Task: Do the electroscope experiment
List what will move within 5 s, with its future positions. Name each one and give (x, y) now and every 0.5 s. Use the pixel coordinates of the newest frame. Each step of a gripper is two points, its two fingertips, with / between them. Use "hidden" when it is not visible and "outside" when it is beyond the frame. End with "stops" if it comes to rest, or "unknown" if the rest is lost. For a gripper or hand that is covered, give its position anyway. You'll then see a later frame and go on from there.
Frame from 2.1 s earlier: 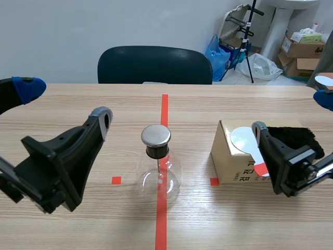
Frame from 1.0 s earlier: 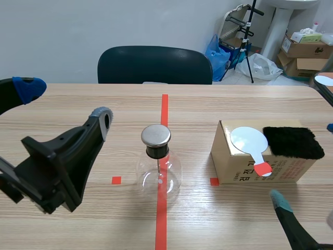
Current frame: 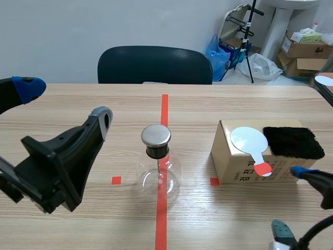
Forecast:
robot's right gripper: (274, 227)/(292, 179) (261, 208)/(279, 167) (251, 192)/(267, 153) (250, 189)/(269, 149) (249, 187)/(267, 148) (254, 177)/(262, 160) (258, 166)/(259, 165) stops

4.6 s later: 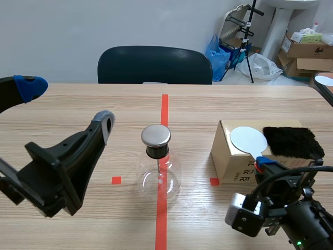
white plastic paddle with red tape: (252, 147) (252, 147) (252, 147) (252, 147) (252, 147) (252, 147) (255, 143) (254, 130) (239, 120) (225, 118) (215, 120)
robot's left gripper: (48, 86)/(107, 112) (48, 86)/(107, 112) (48, 86)/(107, 112) (48, 86)/(107, 112) (48, 86)/(107, 112) (48, 88)/(107, 114) (48, 88)/(107, 114) (48, 88)/(107, 114) (58, 94)/(103, 120) (95, 164)/(95, 164) (111, 176)/(111, 176)
robot's right gripper: (258, 166)/(259, 165) (258, 166)/(259, 165) (258, 166)/(259, 165) (258, 166)/(259, 165) (258, 166)/(259, 165) (258, 165)/(259, 165) (260, 162)/(261, 161) (267, 133)/(267, 133) (244, 143)/(244, 142) (227, 136)/(228, 136) (222, 140)/(222, 140)

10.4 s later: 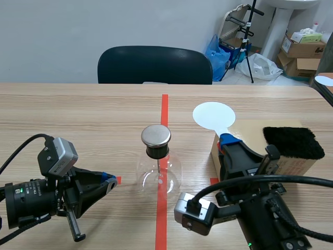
white plastic paddle with red tape: (217, 123) (193, 131) (171, 139) (162, 143) (167, 142) (194, 134) (221, 126) (239, 121) (229, 123) (191, 131) (168, 140)
robot's right gripper: (223, 143)/(224, 143) (213, 146)/(213, 145) (182, 161)/(182, 160) (177, 164)/(177, 163) (177, 164)/(177, 163) (185, 159)/(185, 158) (225, 143)/(225, 142) (246, 140)/(246, 140) (236, 141)/(236, 141) (199, 151)/(199, 151) (180, 162)/(180, 161)

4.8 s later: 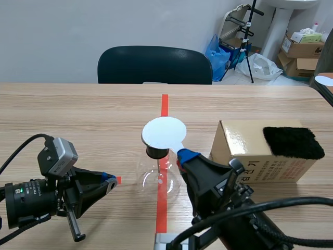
white plastic paddle with red tape: (169, 140) (166, 141) (165, 142) (181, 137) (207, 130) (234, 123) (240, 121) stops
robot's right gripper: (182, 160)/(182, 159) (180, 162)/(180, 161) (180, 162)/(180, 161) (191, 155)/(191, 154) (229, 142)/(229, 142) (243, 141)/(243, 140) stops

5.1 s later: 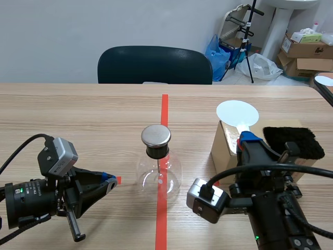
white plastic paddle with red tape: (240, 121) (240, 121) (240, 121) (243, 120) (259, 125) (291, 137) (309, 139) (310, 147) (306, 152) (307, 152) (311, 153)
robot's left gripper: (116, 180)/(116, 180) (116, 180)/(116, 180) (116, 180)/(116, 180) (116, 181)/(116, 181) (116, 181)/(116, 181) (117, 183)/(117, 183) (98, 186)/(98, 186) (67, 187)/(67, 187) (63, 153)/(68, 228) stops
robot's right gripper: (243, 141)/(244, 140) (243, 141)/(244, 140) (243, 141)/(244, 140) (244, 139)/(245, 138) (250, 140)/(250, 140) (309, 152)/(309, 151) outside (319, 165)/(319, 164) (315, 176)/(315, 176) (310, 178)/(310, 177) (300, 176)/(300, 175)

